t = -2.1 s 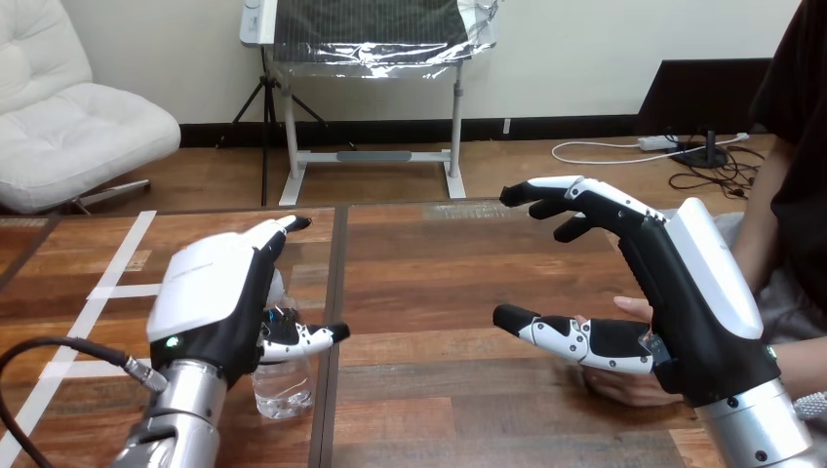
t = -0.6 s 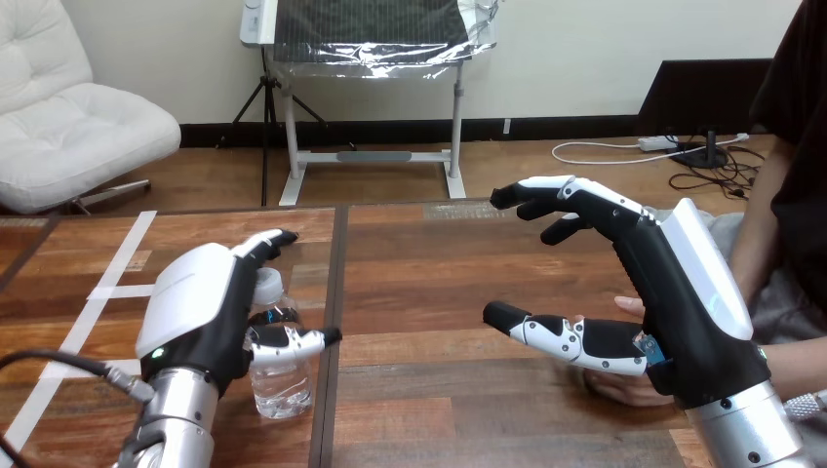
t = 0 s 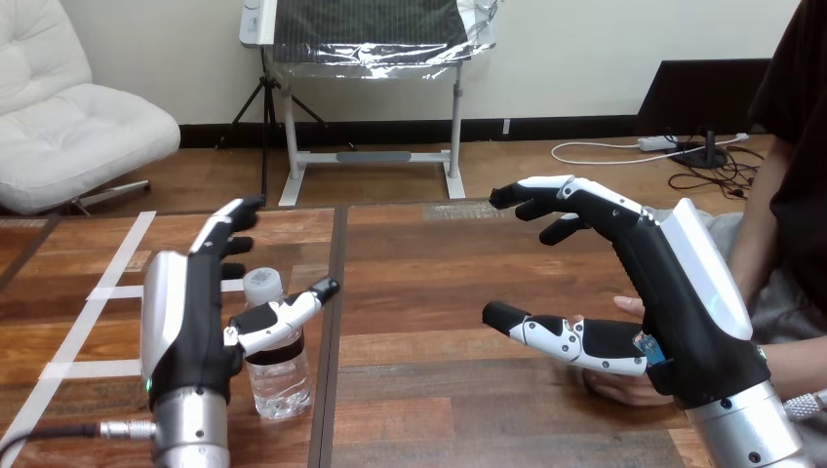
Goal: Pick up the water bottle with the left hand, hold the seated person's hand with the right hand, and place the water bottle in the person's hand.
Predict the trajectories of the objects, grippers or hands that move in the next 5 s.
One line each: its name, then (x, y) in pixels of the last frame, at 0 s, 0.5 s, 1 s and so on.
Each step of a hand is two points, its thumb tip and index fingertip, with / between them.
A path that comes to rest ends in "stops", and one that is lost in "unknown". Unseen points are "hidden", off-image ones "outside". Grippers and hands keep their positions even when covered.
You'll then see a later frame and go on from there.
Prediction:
clear water bottle with black band: (277, 348) (277, 348) (277, 348) (270, 344) (266, 341) (264, 340) (260, 338) (255, 335) stops
left robot hand: (337, 283)/(264, 199) (315, 298)/(224, 222) (307, 312)/(216, 239) (306, 329)/(222, 259) (306, 341)/(229, 277) (307, 347)/(233, 285) (309, 348)/(235, 291) (308, 342)/(235, 295) (304, 337)/(233, 301) stops

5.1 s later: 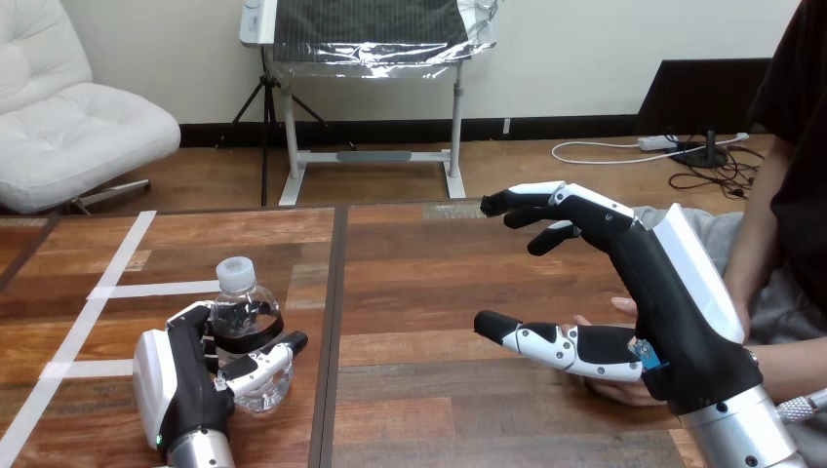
clear water bottle with black band: (251, 337) (252, 335) (259, 331) (272, 325) (289, 313) (307, 301) (315, 297) (319, 299) (323, 300) stops
left robot hand: (305, 337)/(233, 308) (308, 334)/(233, 304) (316, 331)/(238, 301) (331, 325)/(249, 293) (349, 313)/(264, 278) (368, 302)/(279, 264) (377, 299)/(287, 259) (381, 302)/(291, 260) (384, 304)/(295, 261) stops
right robot hand: (476, 322)/(482, 207) (476, 322)/(482, 207) (476, 329)/(477, 215) (493, 338)/(487, 227) (525, 339)/(518, 233) (552, 350)/(543, 242) (574, 366)/(560, 259) (600, 383)/(581, 276) (619, 390)/(598, 285) (627, 387)/(606, 282) (644, 385)/(627, 277)

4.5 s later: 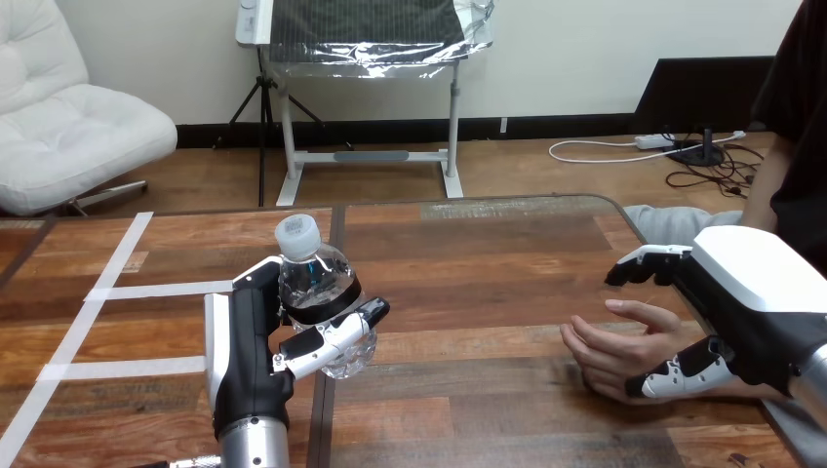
right robot hand: (627, 387)/(606, 282) (644, 385)/(627, 277) (659, 384)/(645, 274) (659, 381)/(646, 271) (671, 387)/(658, 279) (685, 399)/(667, 294) (690, 418)/(672, 319) (690, 427)/(675, 333) (695, 427)/(678, 337) (702, 427)/(682, 343) (709, 427)/(686, 349)
person's hand: (605, 303)/(571, 317) (603, 304)/(570, 318) (601, 305)/(570, 318) (597, 308)/(567, 319) (594, 308)/(566, 318) (590, 307)/(562, 316) (585, 309)/(559, 317) (580, 311)/(557, 318) (576, 313)/(554, 319) (571, 315)/(550, 321) (566, 317)/(547, 323)

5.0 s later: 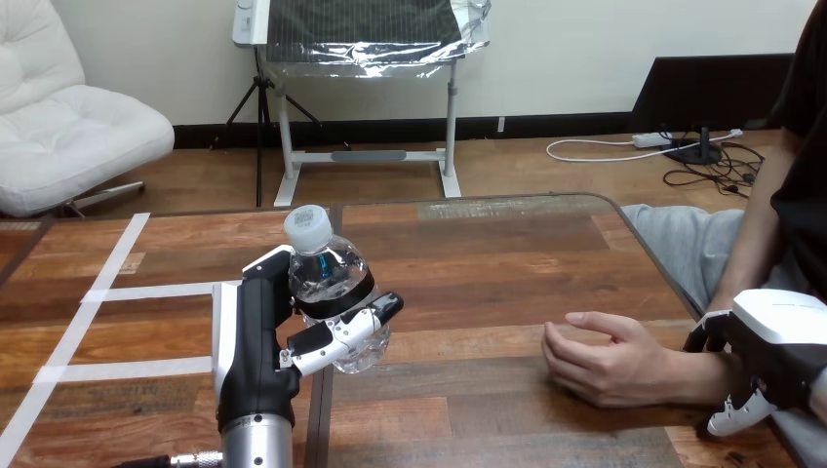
right robot hand: (709, 427)/(686, 349) (701, 419)/(682, 343) (692, 412)/(678, 337) (686, 406)/(674, 339) (682, 402)/(671, 341) (676, 398)/(663, 339) (677, 398)/(667, 343) (676, 397)/(665, 339) (677, 397)/(665, 334) (675, 396)/(668, 331) (672, 395)/(670, 329)
person's hand: (566, 317)/(547, 323) (562, 316)/(544, 322) (558, 315)/(541, 321) (555, 313)/(539, 319) (553, 313)/(539, 318) (550, 312)/(536, 317) (549, 315)/(536, 319) (549, 312)/(536, 316) (550, 307)/(537, 310) (549, 301)/(537, 304) (548, 297)/(536, 300)

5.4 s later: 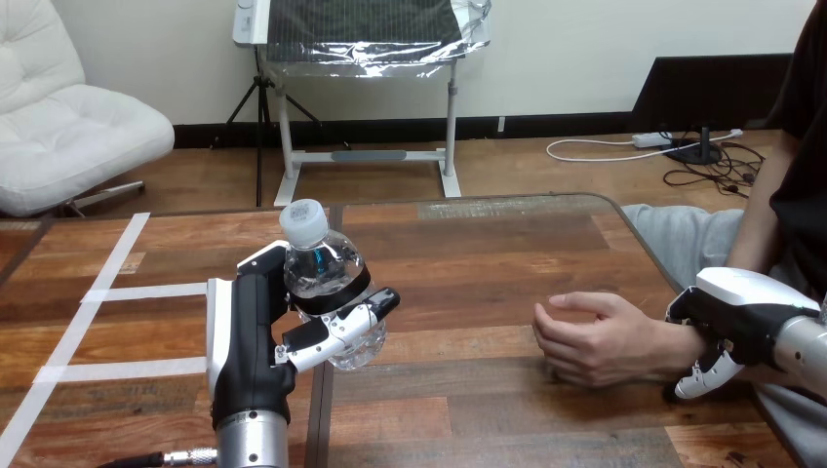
right robot hand: (665, 394)/(668, 330) (664, 393)/(668, 330) (663, 389)/(669, 326) (660, 385)/(668, 321) (660, 381)/(665, 318) (656, 380)/(663, 314) (649, 376)/(656, 309) (645, 367)/(650, 303) (647, 359)/(650, 296) (648, 361)/(652, 293) (659, 375)/(664, 298)
person's hand: (549, 300)/(536, 304) (552, 300)/(539, 304) (556, 293)/(541, 297) (557, 283)/(541, 287) (556, 281)/(541, 284) (556, 279)/(540, 282) (556, 277)/(540, 280) (555, 277)/(540, 279) (555, 271)/(541, 274) (557, 264)/(542, 268) (558, 262)/(544, 266)

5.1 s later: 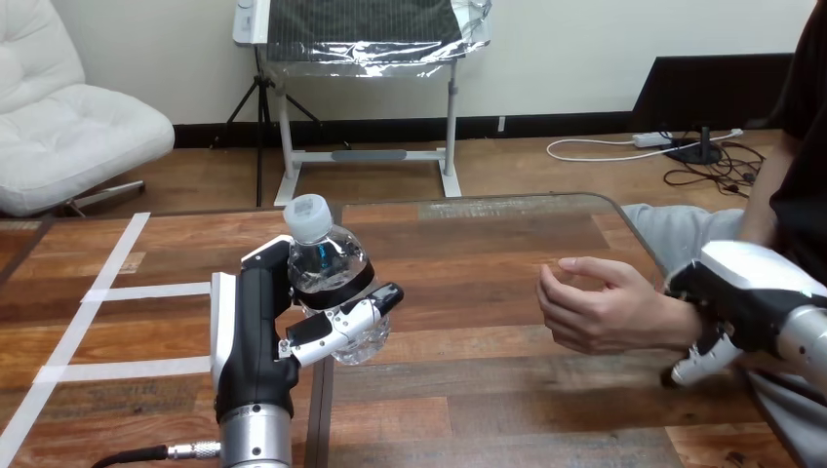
right robot hand: (662, 379)/(667, 300) (670, 393)/(673, 311) (675, 401)/(678, 318) (675, 397)/(681, 319) (675, 392)/(684, 319) (675, 390)/(685, 318) (676, 389)/(684, 316) (676, 386)/(683, 313) (672, 383)/(681, 310) (668, 379)/(678, 306) (664, 377)/(675, 304)
person's hand: (558, 262)/(544, 266) (561, 271)/(546, 275) (563, 278)/(548, 282) (566, 281)/(550, 284) (571, 284)/(557, 287) (574, 282)/(558, 286) (574, 279)/(560, 282) (573, 276)/(559, 280) (571, 273)/(556, 278) (569, 269)/(552, 275) (565, 268)/(545, 275)

